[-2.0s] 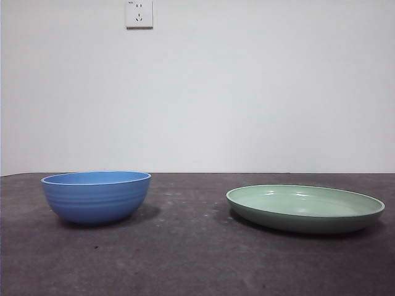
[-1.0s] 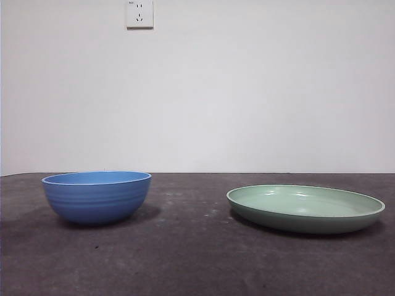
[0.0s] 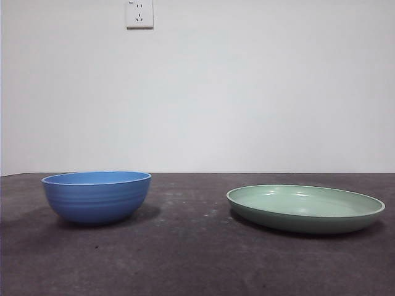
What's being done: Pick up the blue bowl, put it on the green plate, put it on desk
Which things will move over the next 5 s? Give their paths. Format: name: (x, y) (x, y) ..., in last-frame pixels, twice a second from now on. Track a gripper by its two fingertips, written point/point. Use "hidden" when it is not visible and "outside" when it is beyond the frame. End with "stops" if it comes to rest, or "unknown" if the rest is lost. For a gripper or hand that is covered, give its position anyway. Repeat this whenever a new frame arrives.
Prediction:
blue bowl: (96, 197) (96, 197) (96, 197) (96, 197) (122, 164) (188, 95) (282, 147) (295, 185) (297, 191) stops
left gripper: outside (7, 74)/(45, 66) (37, 156)/(78, 148) (45, 186)/(71, 182) (81, 157)/(87, 156) (144, 91)/(151, 88) (236, 145)/(242, 143) (249, 180)/(255, 178) (246, 175)/(259, 172) (226, 117)/(251, 111) outside

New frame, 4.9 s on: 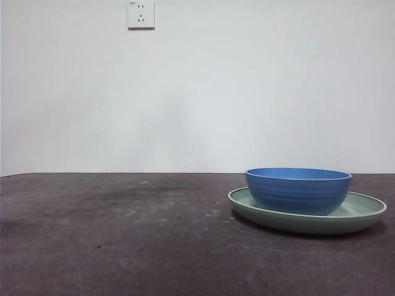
blue bowl: (297, 191) (297, 191) (297, 191) (297, 191) (297, 191) (296, 191) (291, 179) (258, 155) (223, 149) (204, 171) (197, 189)
green plate: (305, 209) (305, 209) (305, 209) (305, 209) (305, 209) (305, 209) (301, 197) (266, 172) (229, 166) (210, 189) (203, 207)
left gripper: outside (112, 40)/(133, 13) (104, 60)/(124, 31) (99, 72)/(118, 42) stops
right gripper: outside outside outside outside (356, 189)/(388, 196) (357, 207)/(373, 212) (354, 191)/(362, 194) (320, 168)/(327, 171) (284, 163)/(291, 166) (265, 185)/(272, 187) (260, 204)/(267, 207)

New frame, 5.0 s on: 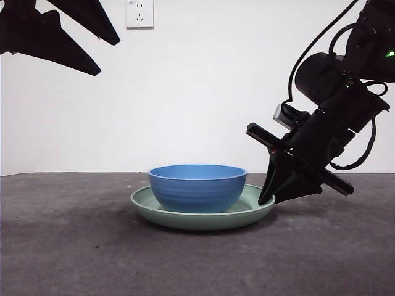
left gripper: (98, 73)/(117, 43) (98, 73)/(117, 43) (98, 73)/(117, 43) (98, 73)/(117, 43) (98, 73)/(117, 43) (94, 75)/(115, 45) (100, 66)/(108, 55) (101, 64)/(107, 58) (101, 63)/(107, 57) outside outside
right gripper: (260, 204)/(267, 207) (255, 200)/(271, 207) (259, 183)/(282, 194) (291, 117)/(315, 126) (325, 43)/(348, 66) (341, 23)/(362, 51) (348, 31)/(357, 41) (349, 33)/(355, 38) stops

